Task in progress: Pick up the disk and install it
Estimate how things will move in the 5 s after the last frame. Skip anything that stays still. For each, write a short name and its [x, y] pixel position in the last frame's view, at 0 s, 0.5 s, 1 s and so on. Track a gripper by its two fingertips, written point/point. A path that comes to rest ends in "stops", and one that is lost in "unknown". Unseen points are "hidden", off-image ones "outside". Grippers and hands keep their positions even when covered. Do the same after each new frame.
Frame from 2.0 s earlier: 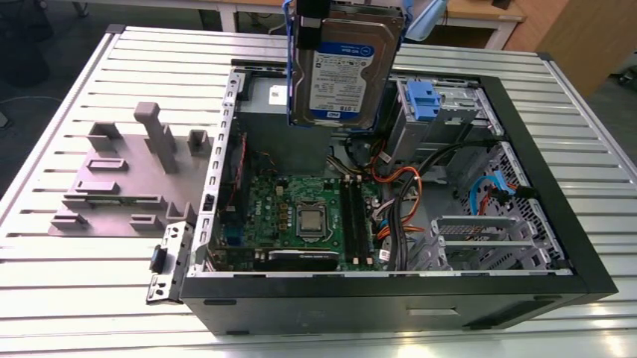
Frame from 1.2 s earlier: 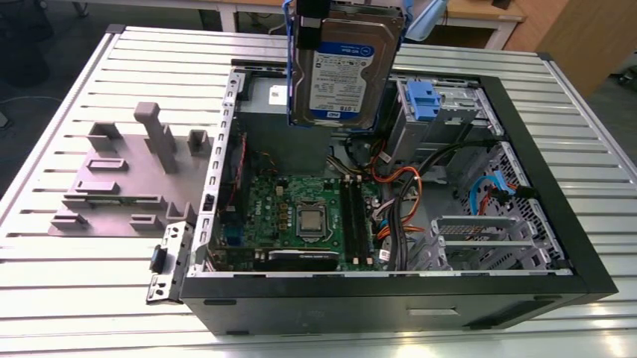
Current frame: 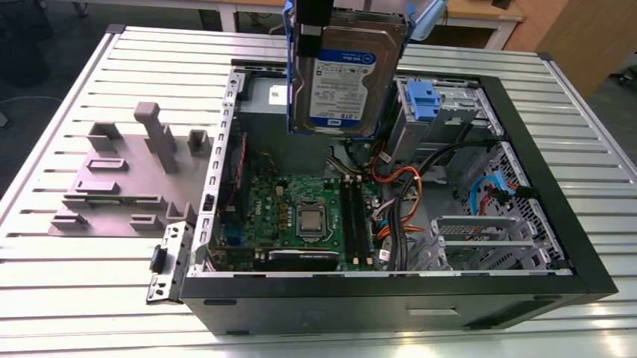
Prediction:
hard disk in blue caddy: [343, 73] [344, 74] [345, 77] [345, 80] [348, 83] [350, 85] [353, 87] [355, 89] [357, 92] [358, 97] [359, 102]
gripper: [311, 39]/[310, 54] [311, 43]/[310, 59] [311, 41]/[310, 58] [311, 45]/[310, 63] [312, 49]/[311, 67] [320, 50]/[319, 68] [321, 50]/[321, 68] [322, 52]/[321, 70] [322, 57]/[322, 76] [322, 62]/[322, 81] [323, 66]/[323, 86]

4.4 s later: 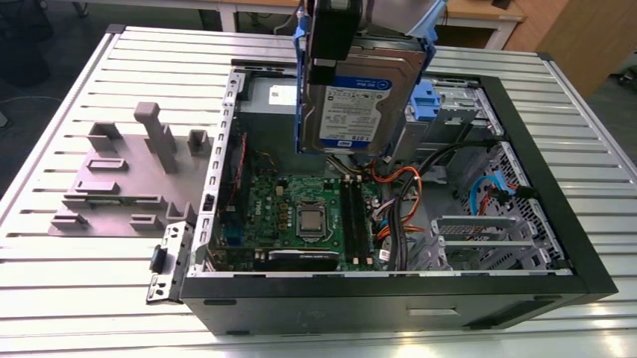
hard disk in blue caddy: [357, 96] [359, 101] [365, 104] [373, 107] [381, 110] [389, 112] [396, 116] [401, 122] [406, 128] [410, 133] [415, 140]
gripper: [322, 61]/[322, 80] [323, 66]/[323, 85] [329, 69]/[329, 89] [339, 71]/[340, 91] [349, 73]/[350, 93] [357, 75]/[358, 96] [361, 79]/[363, 99] [364, 85]/[366, 106] [368, 93]/[370, 115] [373, 100]/[376, 122] [380, 104]/[384, 126]

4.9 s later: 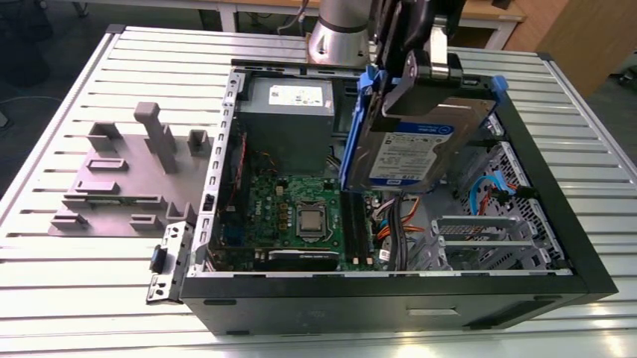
hard disk in blue caddy: [414, 138] [416, 145] [419, 151] [422, 156] [426, 158] [430, 160] [435, 162] [438, 165] [441, 167] [446, 169] [452, 169]
gripper: [379, 103]/[383, 126] [382, 108]/[386, 131] [384, 115]/[387, 139] [385, 122]/[389, 146] [387, 126]/[391, 150] [396, 127]/[400, 151] [402, 128]/[406, 152] [404, 130]/[408, 154] [405, 133]/[410, 158] [410, 135]/[415, 159] [417, 135]/[423, 159]

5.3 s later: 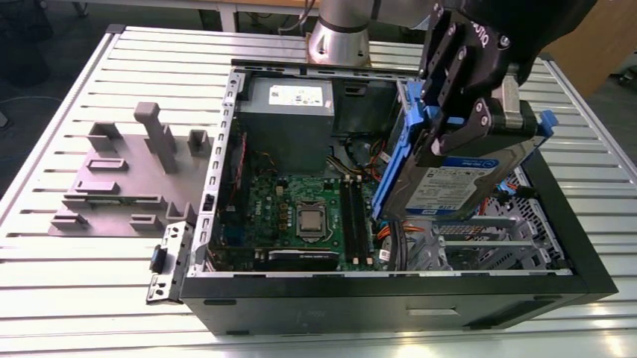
hard disk in blue caddy: [456, 169] [463, 170] [470, 171] [476, 172] [480, 173] [483, 175] [484, 176] [486, 176] [490, 176] [498, 176] [506, 176]
gripper: [422, 136]/[428, 160] [430, 136]/[436, 160] [437, 137]/[444, 160] [443, 137]/[450, 161] [448, 139]/[455, 163] [451, 142]/[458, 166] [452, 143]/[459, 168] [453, 143]/[461, 167] [458, 143]/[466, 167] [466, 143]/[474, 168] [473, 143]/[482, 168]

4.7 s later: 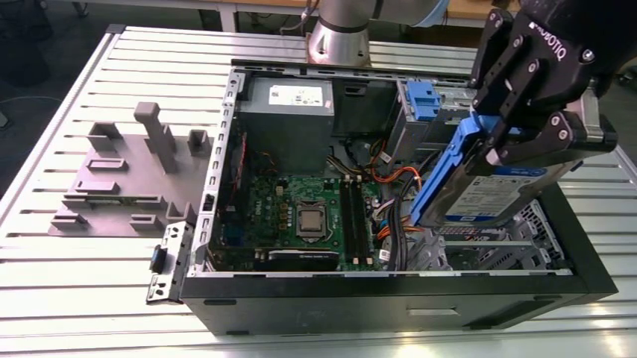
hard disk in blue caddy: [502, 176] [509, 176] [516, 176] [523, 177] [527, 179] [529, 182] [532, 184] stops
gripper: [469, 143]/[477, 168] [476, 143]/[485, 168] [484, 144]/[493, 168] [491, 144]/[501, 168] [496, 146]/[506, 170] [499, 149]/[509, 173] [503, 151]/[513, 176] [506, 152]/[517, 177] stops

